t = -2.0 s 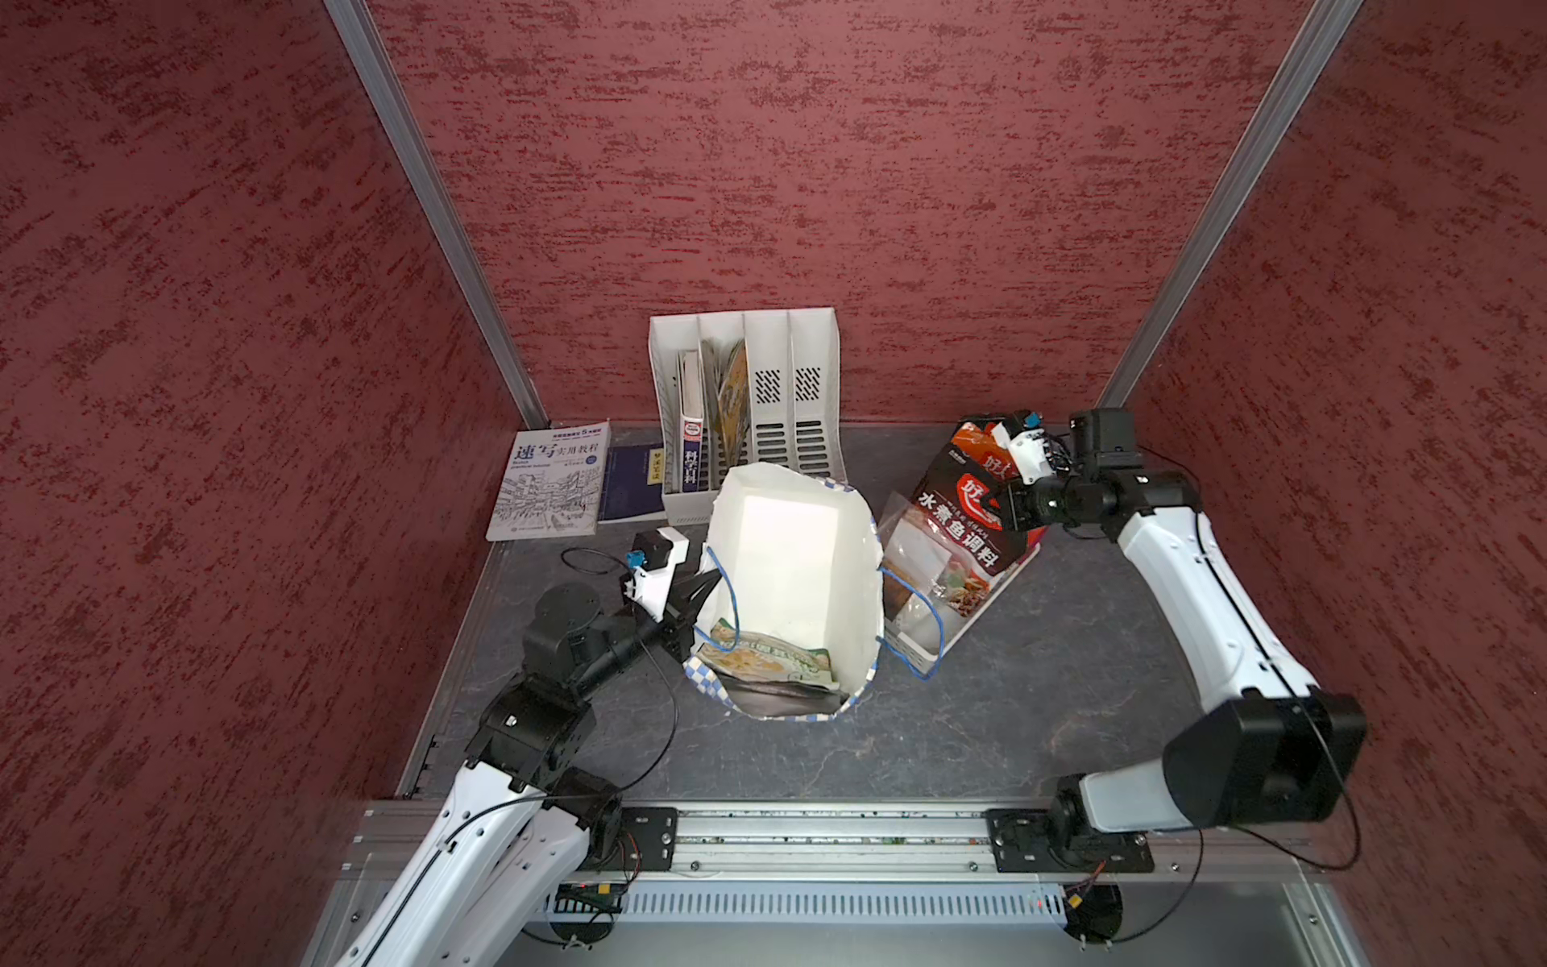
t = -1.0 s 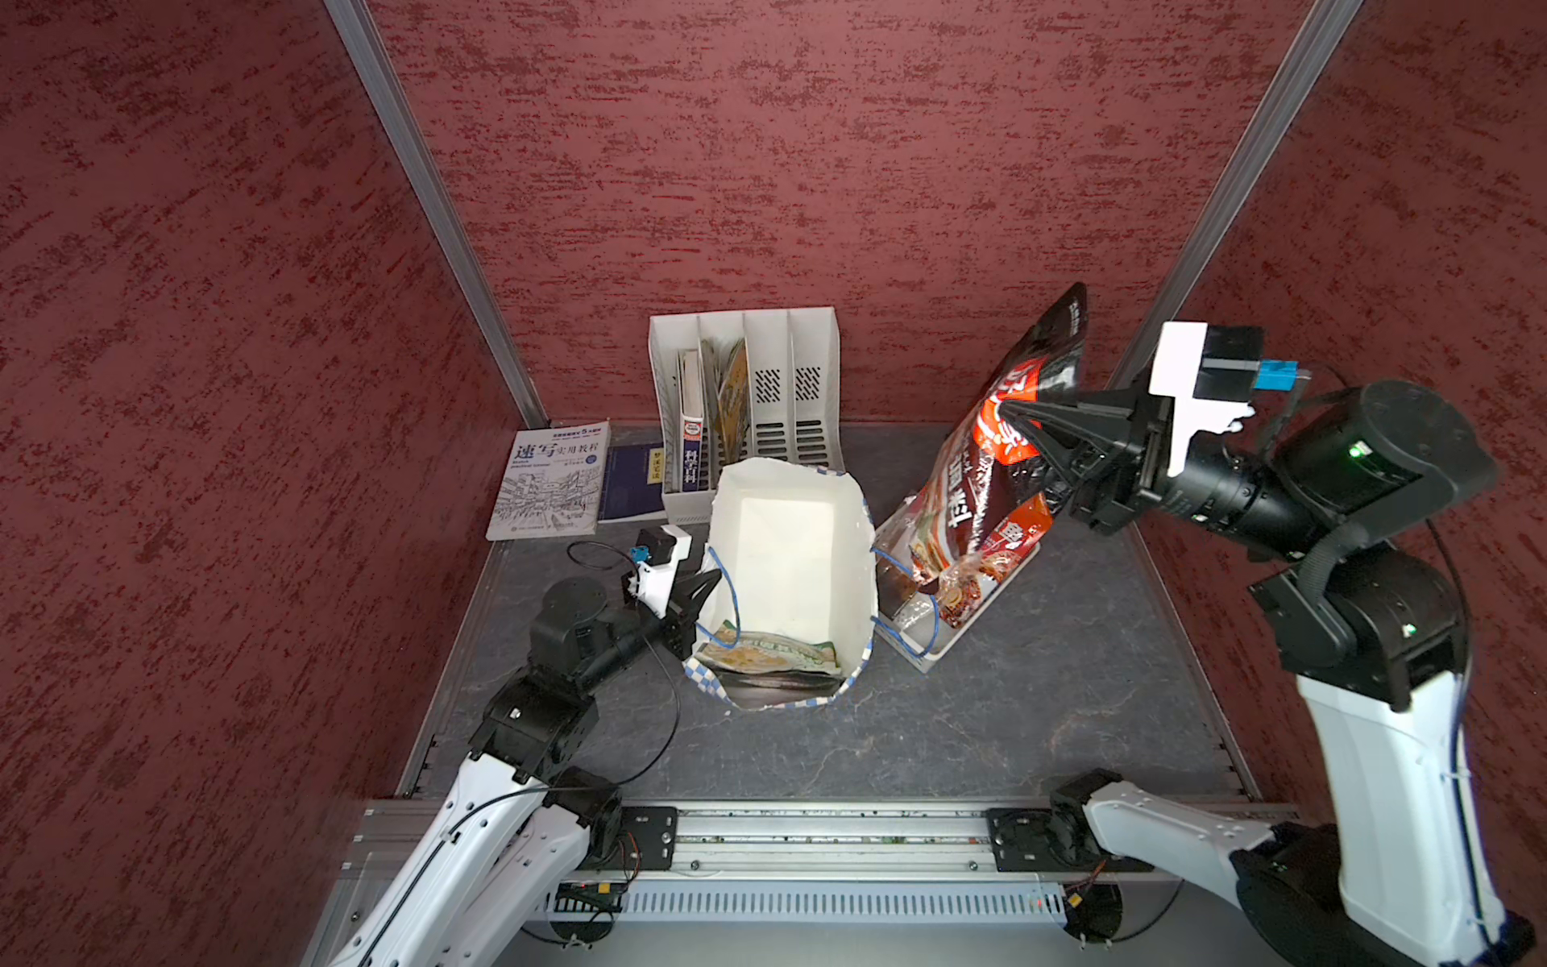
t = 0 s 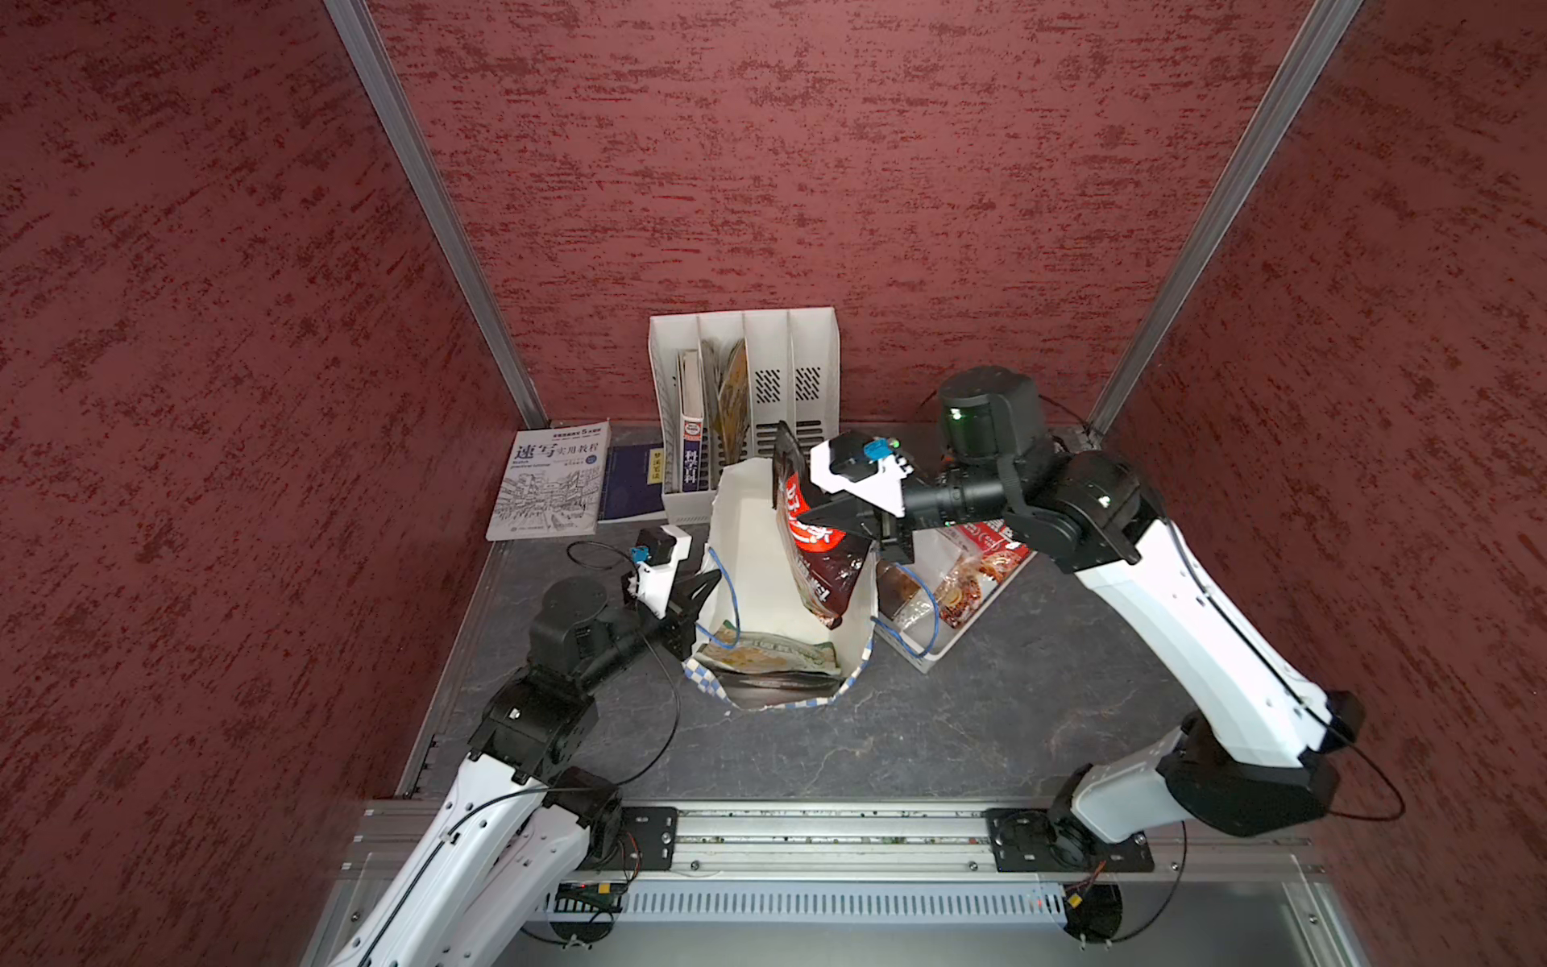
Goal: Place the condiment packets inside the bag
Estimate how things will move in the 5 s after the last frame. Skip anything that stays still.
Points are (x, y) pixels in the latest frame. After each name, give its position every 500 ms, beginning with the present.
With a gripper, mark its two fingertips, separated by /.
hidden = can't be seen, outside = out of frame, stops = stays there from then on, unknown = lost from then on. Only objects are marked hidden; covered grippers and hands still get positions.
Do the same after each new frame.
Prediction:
dark brown condiment packet: (819, 534) (804, 575) (788, 615) (785, 635) stops
orange condiment packet: (967, 527) (967, 527) (967, 527) (967, 527) (967, 527) (967, 527) (964, 530) (968, 506) (948, 451) (1003, 461) (902, 482)
robot's right gripper: (800, 518)/(800, 516) (796, 565)/(795, 563) (786, 583)/(784, 579) (811, 593)/(807, 528) (976, 454)/(1016, 440) (1014, 483)/(1047, 484) (985, 501)/(1006, 503) (1007, 492)/(1009, 492) (1010, 437)/(1012, 435) (1094, 324)/(1096, 322) (913, 356)/(914, 354)

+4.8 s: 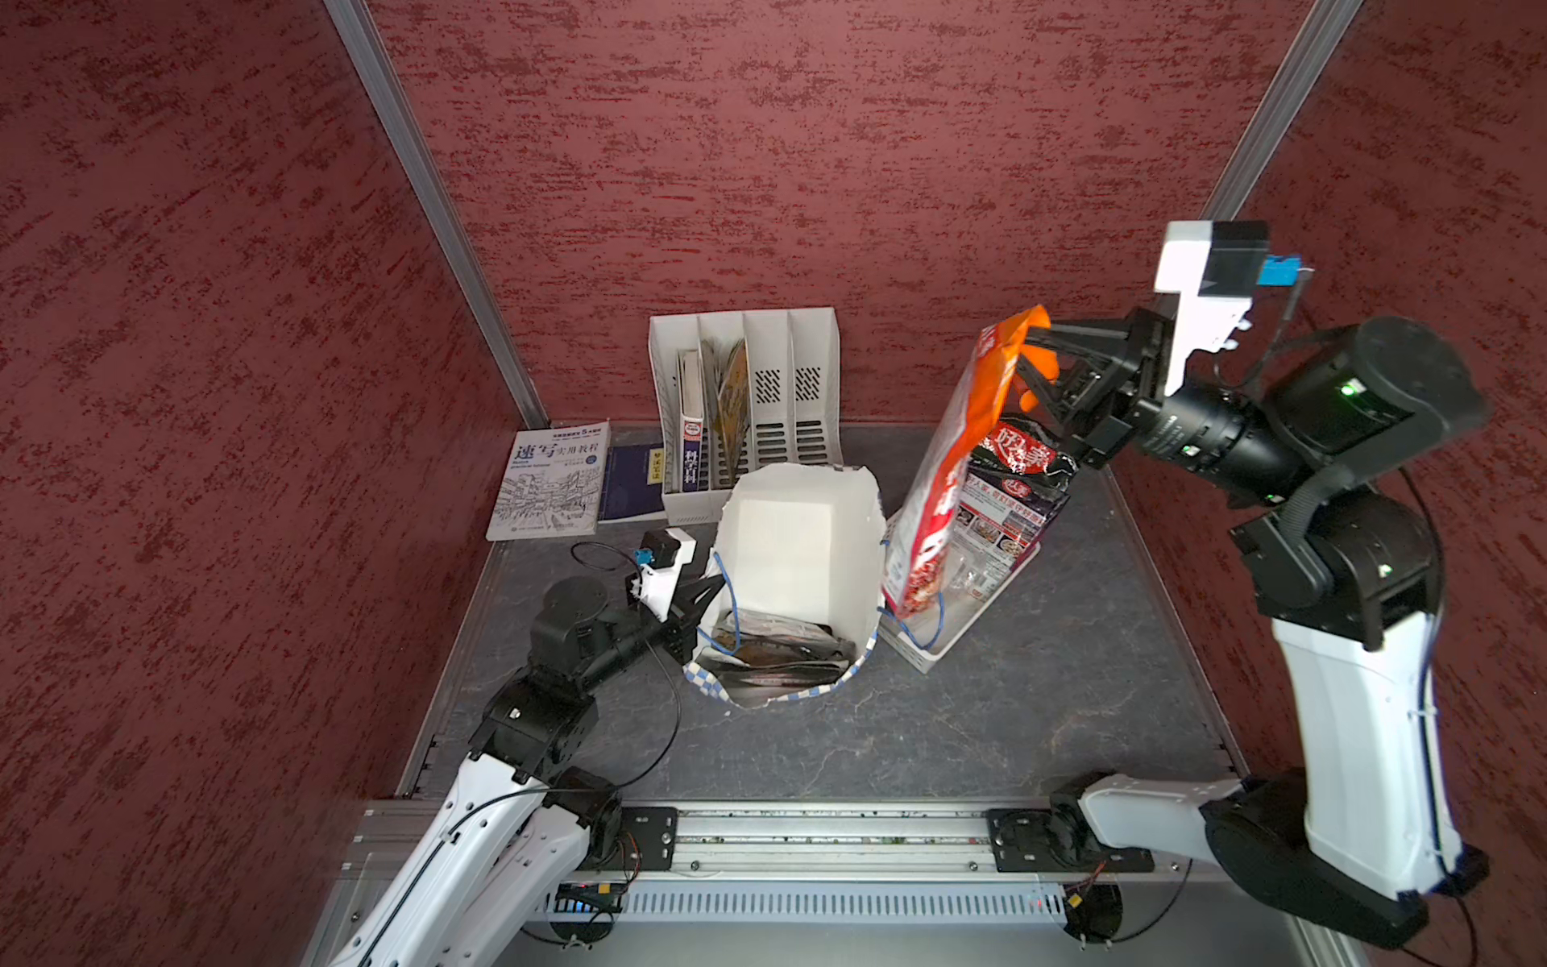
orange condiment packet: (960, 459) (815, 515) (790, 534) (795, 516) (798, 502) (782, 562) (780, 591) (777, 583) (778, 596) (778, 609) (787, 613)
robot's right gripper: (997, 327)/(998, 326) (861, 400)/(862, 399) (842, 463)/(844, 462) (857, 473)/(859, 472) (843, 454)/(845, 453) (808, 554)/(809, 553) (794, 622)/(794, 619) (792, 556)/(792, 553) (807, 605)/(806, 602) (805, 640)/(804, 636) (767, 595)/(781, 538)

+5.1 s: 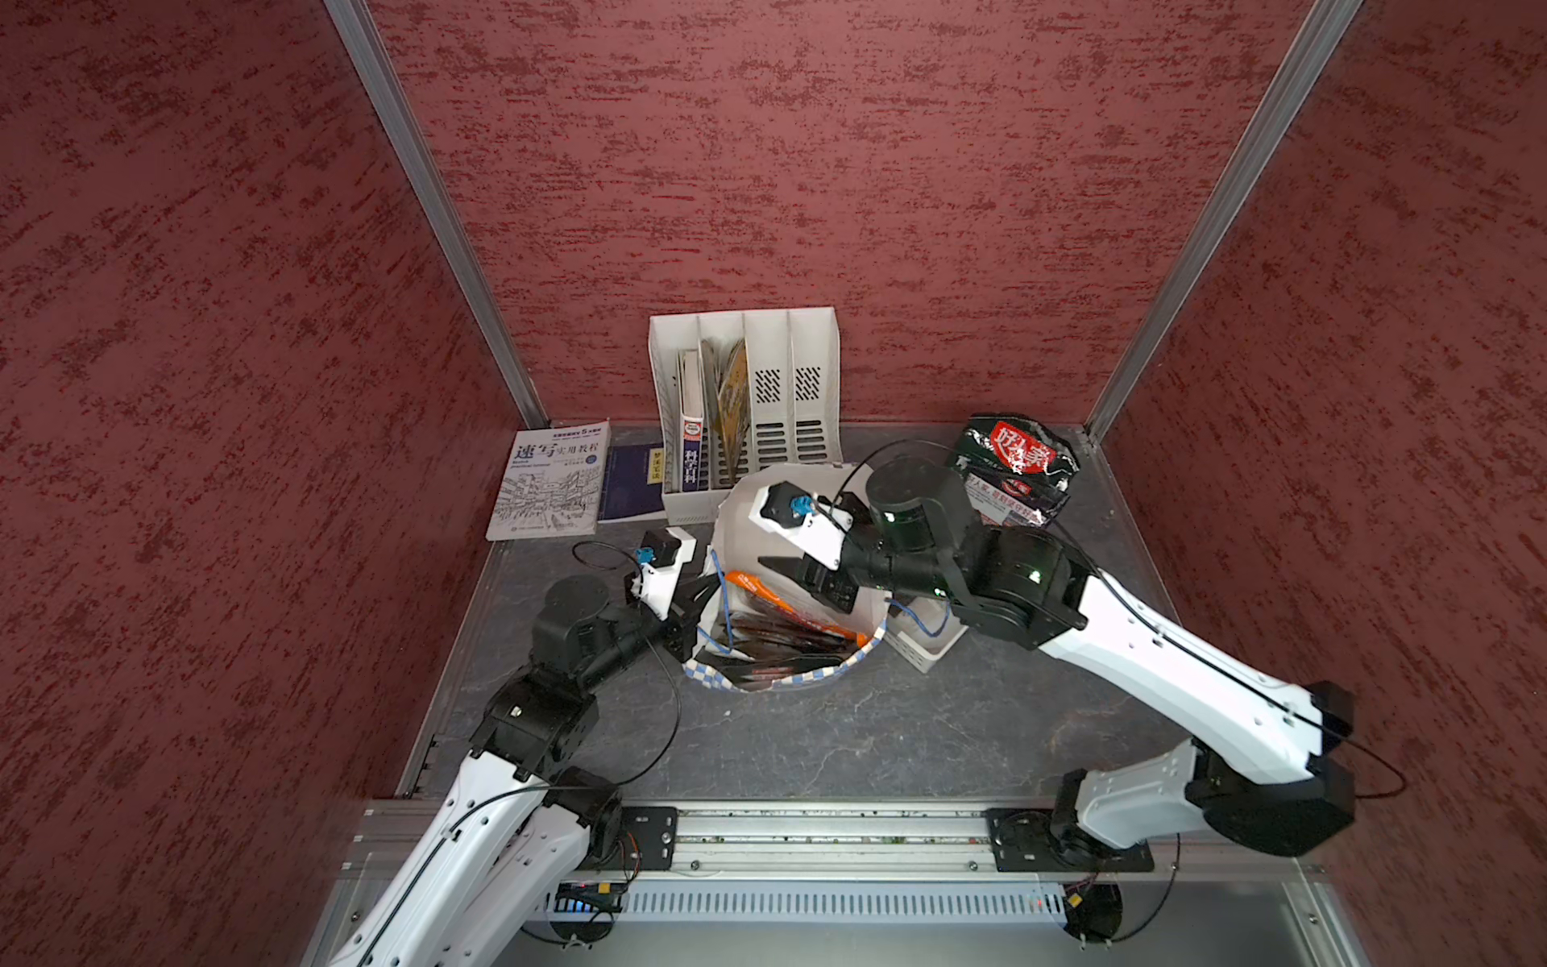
pink, white and black condiment packet: (984, 527) (984, 527) (984, 527) (984, 527) (984, 527) (974, 526) (962, 525) (953, 525) (974, 509) (995, 453) (923, 488)
robot's right gripper: (763, 559)/(777, 523) (746, 602)/(753, 583) (778, 591)/(793, 556) (1053, 455)/(1112, 469) (1033, 487)/(1068, 511) (1018, 495)/(1038, 514) (958, 519)/(976, 527) (954, 536)/(955, 536) (970, 538)/(971, 538) (1036, 462)/(1038, 460) (996, 466)/(996, 463)

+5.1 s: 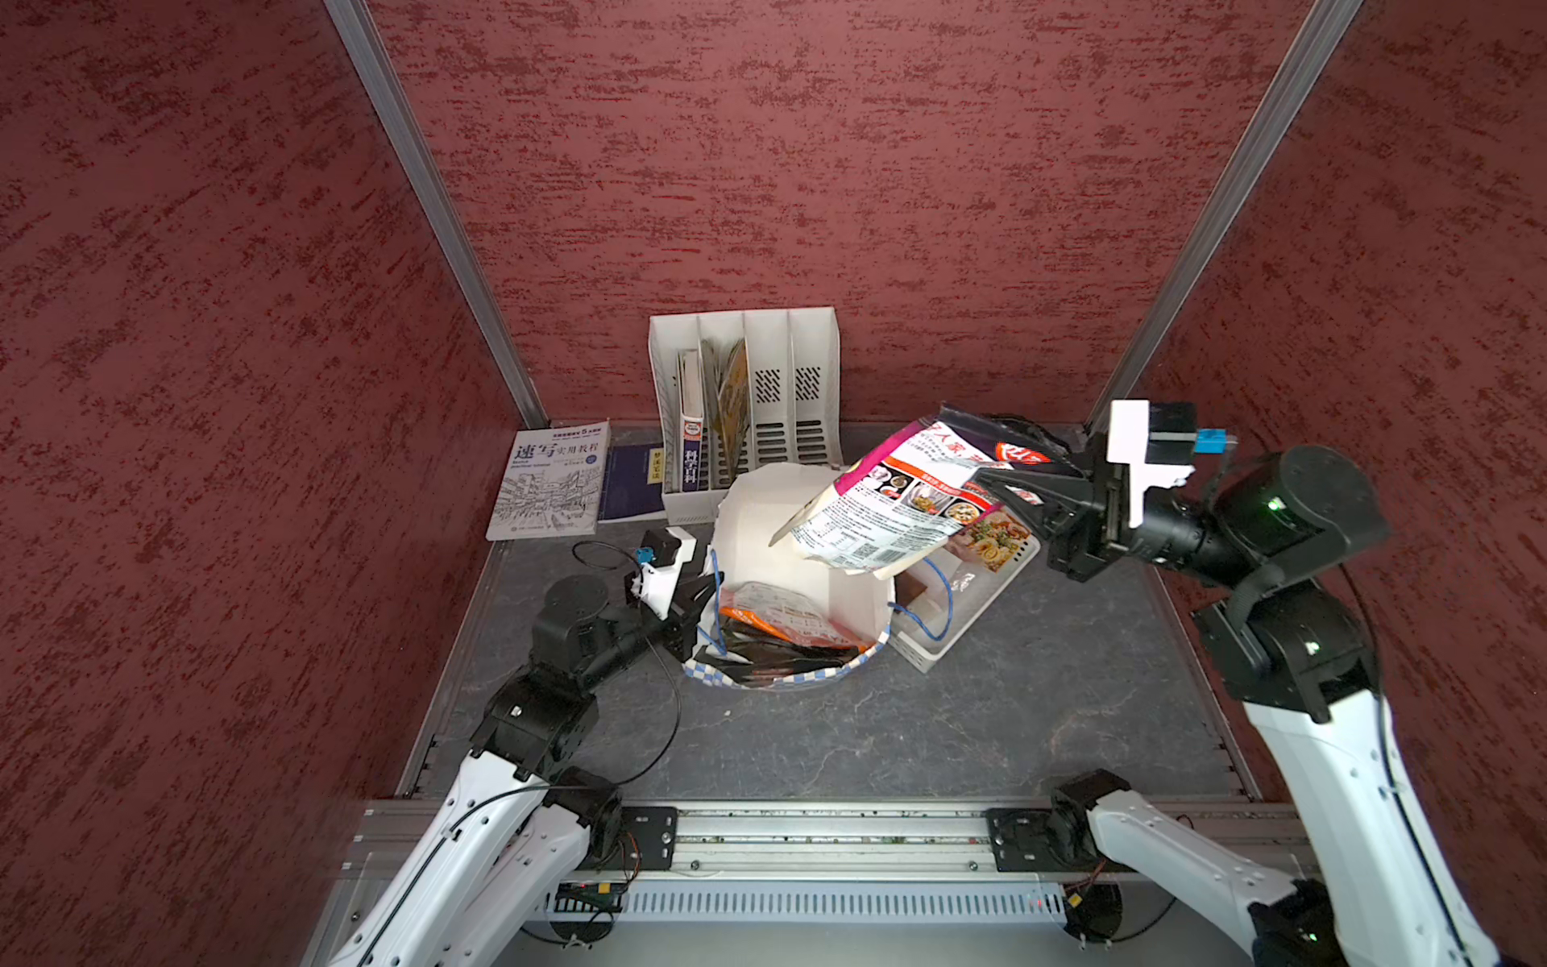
pink, white and black condiment packet: (911, 496) (824, 508) (794, 592) stops
green condiment packet: (998, 491) (998, 491) (998, 491) (998, 491) (998, 491) (998, 491) (998, 493) (1001, 437) (1014, 408) (895, 447) (827, 491)
robot's right gripper: (974, 469)/(974, 466) (852, 511)/(853, 509) (799, 604)/(799, 601) (814, 624)/(819, 572) (1033, 468)/(1088, 477) (1013, 482)/(1041, 499) (1016, 486)/(1017, 486) (1015, 444)/(1016, 443) (1048, 420)/(1050, 418) (935, 444)/(936, 441) (854, 478)/(855, 476)

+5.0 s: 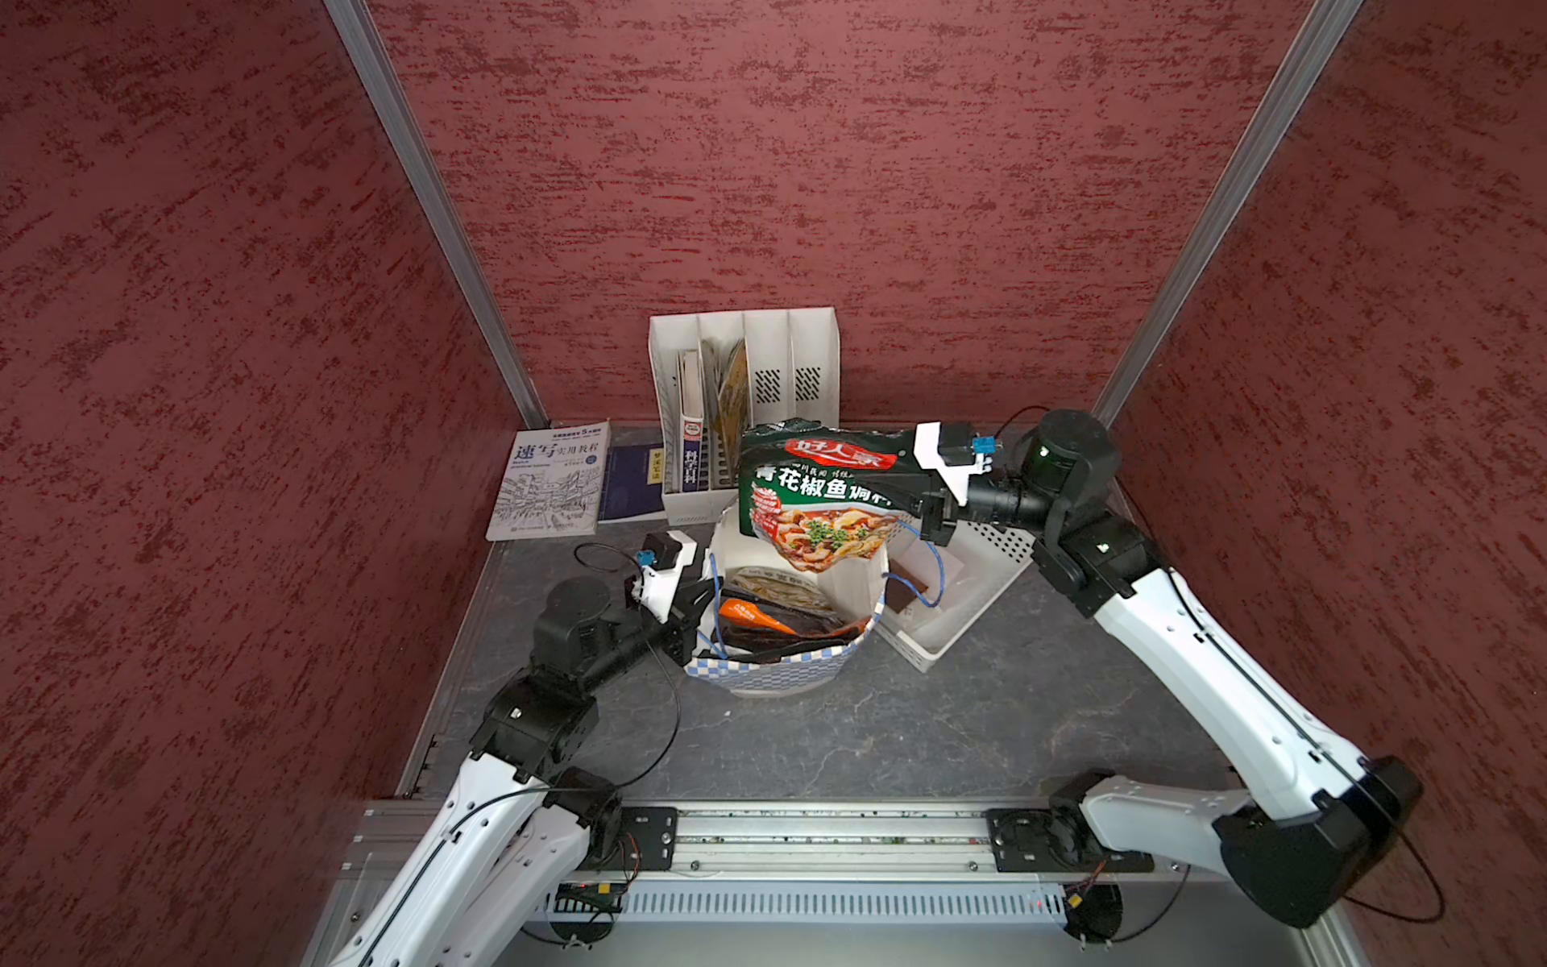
dark brown condiment packet: (783, 641) (783, 639) (782, 627) (779, 616) (776, 606) stops
orange condiment packet: (781, 621) (780, 620) (777, 610) (775, 601) (773, 591) (768, 583) stops
pink, white and black condiment packet: (783, 595) (783, 600) (782, 595) (780, 585) (777, 574) (766, 563) stops
green condiment packet: (827, 491) (788, 538) (779, 544) (780, 542) (779, 540) (763, 531) stops
robot's left gripper: (721, 579)/(722, 580) (720, 579)/(721, 580) (718, 579)/(719, 580) (719, 584)/(721, 585) (705, 568)/(729, 583) (637, 523)/(703, 527) (634, 528)/(700, 540) (630, 539)/(696, 556) (610, 541)/(681, 555) (585, 538)/(661, 541) (597, 515)/(668, 511)
robot's right gripper: (855, 478)/(855, 476) (809, 523)/(810, 521) (805, 540)/(807, 517) (823, 550)/(829, 500) (924, 450)/(974, 425) (904, 558)/(948, 546) (904, 572)/(953, 563) (915, 554)/(959, 553) (921, 556)/(968, 553) (915, 555)/(952, 557) (920, 555)/(921, 555)

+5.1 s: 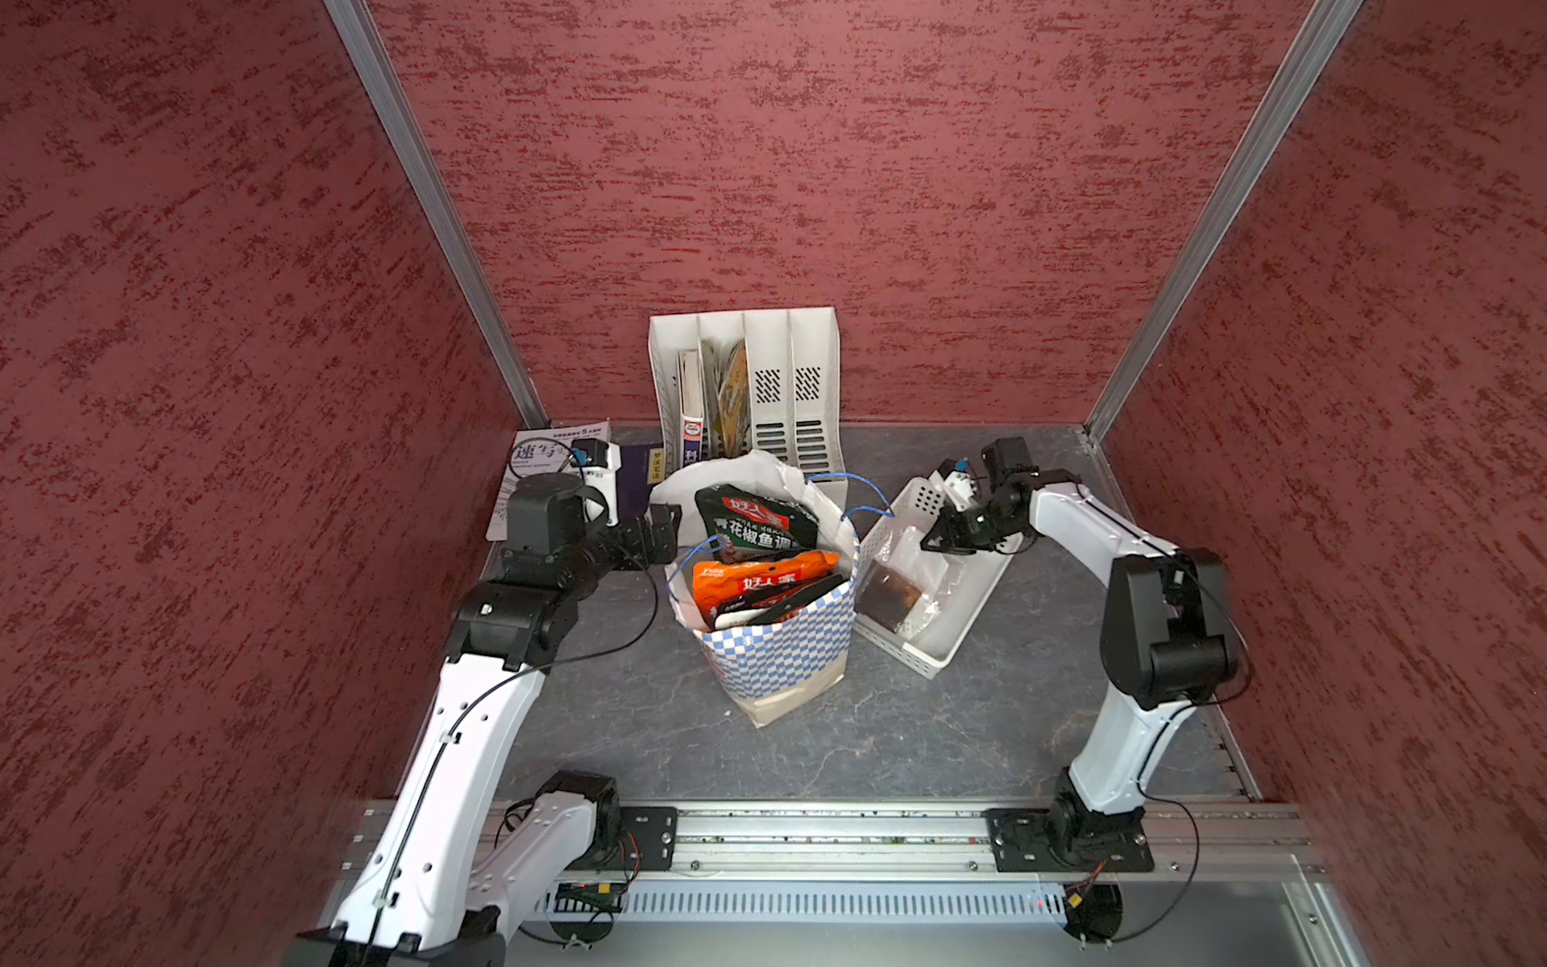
clear packet of brown seasoning: (904, 578) (945, 486) (841, 447) (783, 399) (788, 358) (725, 392) (704, 432) (691, 431) (701, 453) (713, 491) (723, 500)
robot's left gripper: (610, 511)/(677, 510) (631, 491)/(687, 495) (633, 501)/(666, 501) (644, 509)/(658, 508) (647, 505)/(649, 505) stops
robot's right gripper: (924, 545)/(926, 545) (945, 494)/(946, 493) (863, 414)/(864, 412) (796, 343)/(797, 341) (812, 314)/(813, 312) (755, 349)/(756, 346) (710, 404)/(710, 402) (710, 383)/(710, 381) (729, 447)/(729, 445) (729, 462)/(729, 460) (733, 478)/(740, 448)

